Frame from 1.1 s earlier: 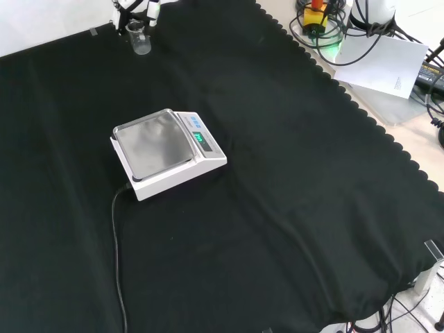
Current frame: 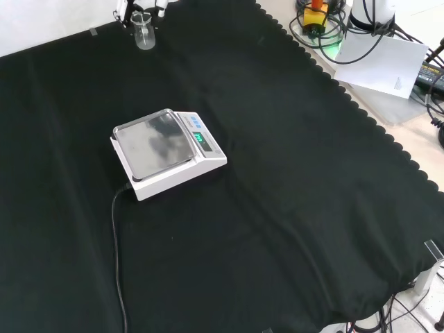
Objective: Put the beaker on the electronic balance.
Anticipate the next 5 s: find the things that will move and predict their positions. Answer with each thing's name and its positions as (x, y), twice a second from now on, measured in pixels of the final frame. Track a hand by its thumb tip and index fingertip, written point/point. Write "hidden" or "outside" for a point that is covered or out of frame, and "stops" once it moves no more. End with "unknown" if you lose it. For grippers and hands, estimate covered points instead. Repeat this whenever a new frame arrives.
clear glass beaker: (144, 31) (148, 51) (150, 72) (152, 91) (153, 110) (154, 119) (153, 121) (155, 121) (156, 119) stops
white five-fingered robot hand: (154, 25)/(132, 31) (160, 45)/(136, 53) (163, 65)/(139, 74) (165, 85)/(140, 95) (165, 103)/(142, 114) (166, 110)/(143, 123) (165, 111)/(142, 125) (167, 112)/(144, 126) (170, 113)/(143, 127) (173, 113)/(140, 129) (175, 113)/(128, 132)

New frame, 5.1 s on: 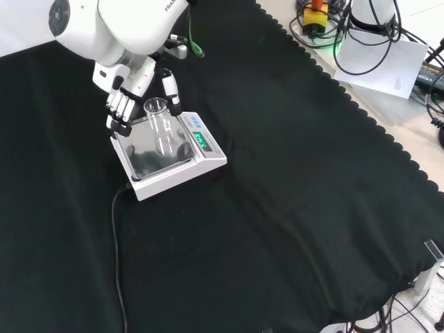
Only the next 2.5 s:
white five-fingered robot hand: (176, 112)/(126, 133) (184, 101)/(132, 120) (193, 90)/(139, 108) (200, 71)/(143, 86) (206, 42)/(152, 51) (212, 21)/(160, 24)

